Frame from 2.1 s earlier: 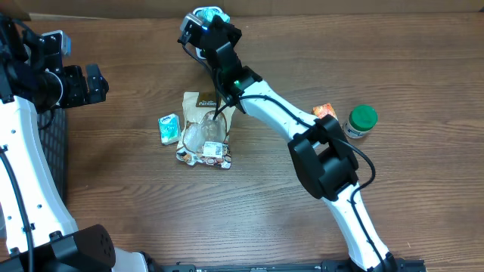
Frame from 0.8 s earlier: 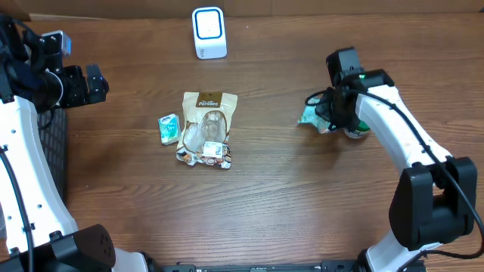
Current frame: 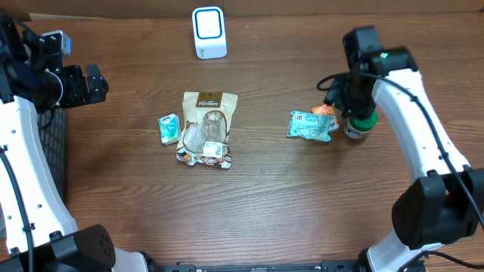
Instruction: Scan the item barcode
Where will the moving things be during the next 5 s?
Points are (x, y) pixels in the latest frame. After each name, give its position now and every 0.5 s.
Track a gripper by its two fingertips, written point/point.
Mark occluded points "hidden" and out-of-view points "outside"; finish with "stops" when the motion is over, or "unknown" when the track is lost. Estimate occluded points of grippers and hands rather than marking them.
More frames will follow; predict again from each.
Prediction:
robot's right gripper: (329, 103)/(347, 110) (326, 95)/(345, 101) (325, 95)/(344, 101) (326, 95)/(345, 101) (326, 96)/(345, 101) (326, 96)/(345, 101) (326, 95)/(345, 101) (325, 95)/(344, 100) (284, 91)/(311, 94) (241, 132)/(264, 134) (229, 148)/(250, 152)

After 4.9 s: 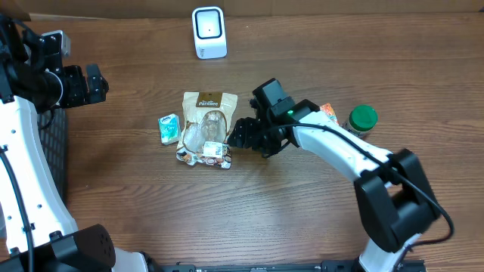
beige and brown snack pouch: (206, 129) (206, 129) (209, 136) (212, 142) (215, 145) (218, 147) (221, 149) (227, 133) (229, 118) (228, 113) (227, 119)
robot's right gripper: (230, 144)/(251, 148) (216, 143)/(236, 149) (213, 145)/(219, 147) (232, 158)/(232, 158) (246, 132)/(258, 126) (187, 173)/(200, 167) (185, 195)/(200, 190) (232, 163)/(247, 160) (252, 115)/(267, 117) (248, 112)/(266, 119) (229, 105)/(245, 114)

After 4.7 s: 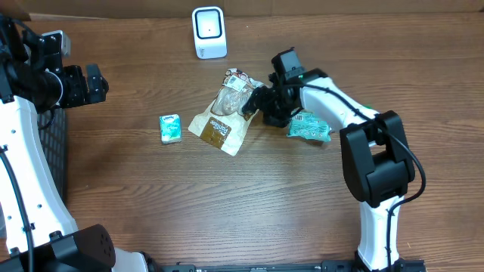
beige and brown snack pouch: (228, 113) (226, 123) (225, 134) (233, 144) (243, 139) (239, 140) (239, 140) (239, 140) (239, 140) (239, 140) (220, 144)
small teal tissue pack: (170, 128) (164, 131) (159, 133) stops
robot's right gripper: (243, 112)/(262, 121) (220, 106)/(231, 112) (221, 121)/(221, 121) (253, 145)/(253, 145) (258, 129)/(258, 129) (252, 128)/(268, 125) (256, 129)/(272, 127) (256, 129)/(272, 127) (254, 132)/(270, 131) (264, 123)/(282, 126) (240, 126)/(256, 130)

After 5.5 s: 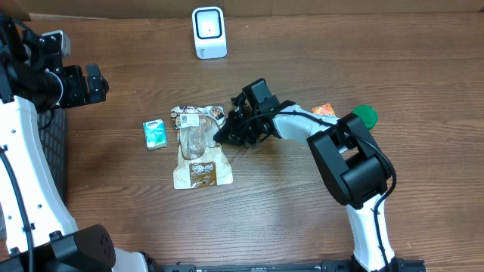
beige and brown snack pouch: (201, 147) (219, 147) (240, 150) (239, 149) (236, 148) (236, 148) (239, 147) (246, 143) (244, 145) stops
robot's left gripper: (65, 95)/(108, 86) (65, 95)/(108, 86) (65, 95)/(108, 86) (65, 95)/(108, 86) (65, 95)/(108, 86) (65, 95)/(108, 86) (70, 94)/(111, 83) (180, 93)/(184, 92) (215, 111)/(215, 111) (208, 122)/(208, 122) (212, 130)/(213, 130)
robot's right gripper: (218, 141)/(218, 141) (229, 133)/(229, 133) (250, 137)/(250, 137) (243, 130)/(243, 130) (242, 131)/(242, 131) (241, 132)/(241, 132) (246, 131)/(246, 131) (252, 124)/(253, 125) (250, 122)/(261, 125) (257, 126)/(270, 129) (259, 131)/(272, 133)

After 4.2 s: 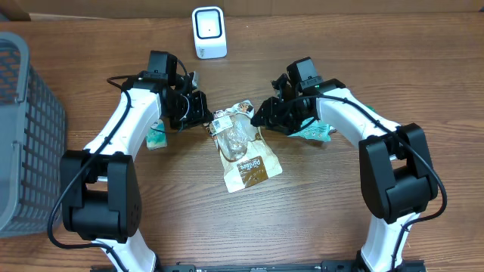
beige and brown snack pouch: (243, 146) (245, 146) (246, 147) (245, 147) (239, 143) (236, 136) (243, 136) (250, 126) (244, 83) (238, 40) (238, 21)
robot's left gripper: (211, 118)/(211, 118) (208, 128)/(208, 128) (213, 132)/(214, 132) (218, 133)/(218, 133) (220, 133)/(220, 133) (222, 135)/(222, 135) (181, 109)/(181, 108) (84, 113)/(117, 99) (76, 116)/(113, 101) stops
robot's right gripper: (254, 123)/(266, 127) (258, 127)/(270, 129) (259, 135)/(272, 136) (253, 139)/(267, 139) (237, 126)/(246, 128) (240, 128)/(241, 128) (242, 127)/(242, 127) (255, 118)/(255, 118) (245, 18)/(245, 18) (234, 27)/(234, 27) (230, 31)/(230, 31)

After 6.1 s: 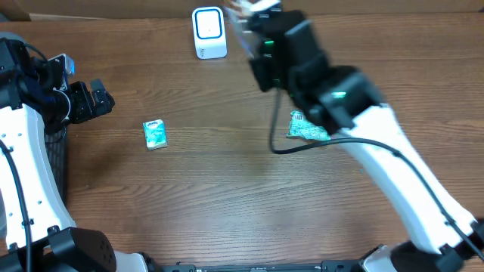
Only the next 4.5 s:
beige and brown snack pouch: (248, 14) (297, 93) (310, 132) (299, 143) (289, 155) stops
robot's right gripper: (269, 55)/(269, 55) (312, 105)/(312, 105) (320, 117)/(337, 120) (282, 99)/(301, 97) (243, 112)/(261, 108) (235, 108)/(252, 105) (223, 115)/(240, 111) stops

